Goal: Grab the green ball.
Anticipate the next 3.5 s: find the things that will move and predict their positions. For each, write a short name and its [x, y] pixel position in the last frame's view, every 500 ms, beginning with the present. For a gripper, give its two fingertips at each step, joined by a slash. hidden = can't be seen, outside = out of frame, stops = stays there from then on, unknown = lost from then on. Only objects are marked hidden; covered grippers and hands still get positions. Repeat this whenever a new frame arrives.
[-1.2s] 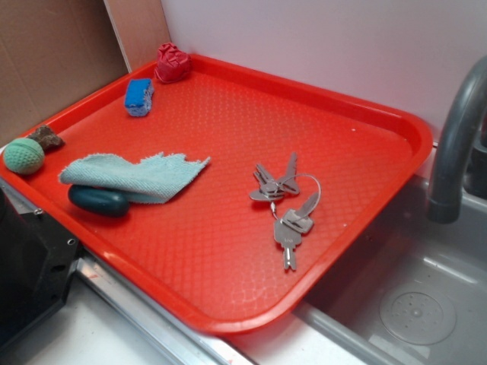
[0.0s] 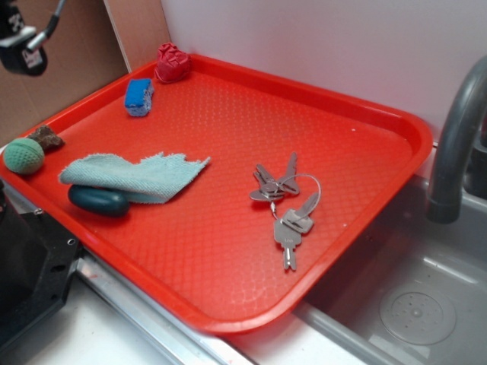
green crocheted ball: [24, 156] [24, 156] [24, 156] [24, 156] [33, 157] [37, 112] [40, 66] [44, 21]
robot's right gripper: outside/[32, 74] outside/[17, 133] outside/[12, 144] [9, 135]/[34, 155] [43, 148]/[62, 164] outside/[7, 117] [1, 24]/[14, 34] [53, 8]/[66, 18]

